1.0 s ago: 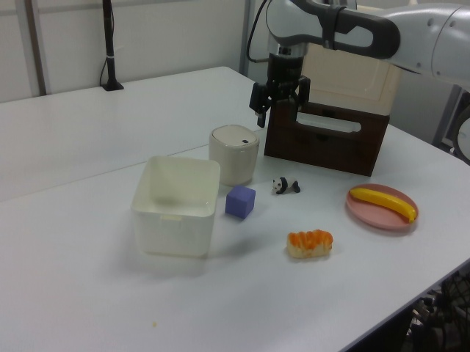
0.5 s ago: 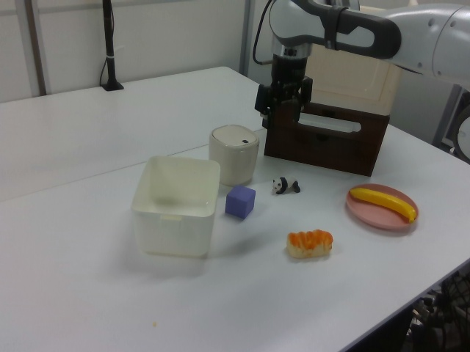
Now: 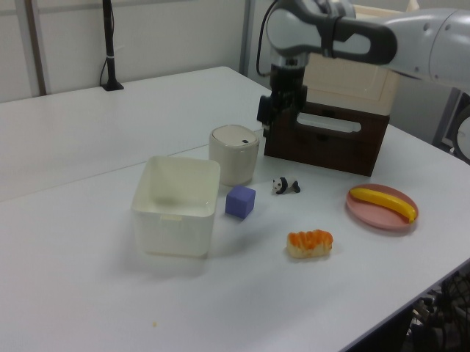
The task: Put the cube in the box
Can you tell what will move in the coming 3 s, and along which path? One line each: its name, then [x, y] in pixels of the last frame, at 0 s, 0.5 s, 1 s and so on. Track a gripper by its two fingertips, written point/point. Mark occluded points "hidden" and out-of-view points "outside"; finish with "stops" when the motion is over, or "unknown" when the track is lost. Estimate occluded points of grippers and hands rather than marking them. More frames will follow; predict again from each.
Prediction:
purple cube: [240, 202] [240, 202] [241, 201] [245, 196] [245, 167] [215, 164] [181, 186]
gripper: [290, 128]/[268, 138] [272, 157]/[259, 172] [250, 183]/[239, 201] [242, 196]/[236, 207] [263, 155]/[257, 163] [217, 158]/[207, 165] [201, 170]/[182, 183]

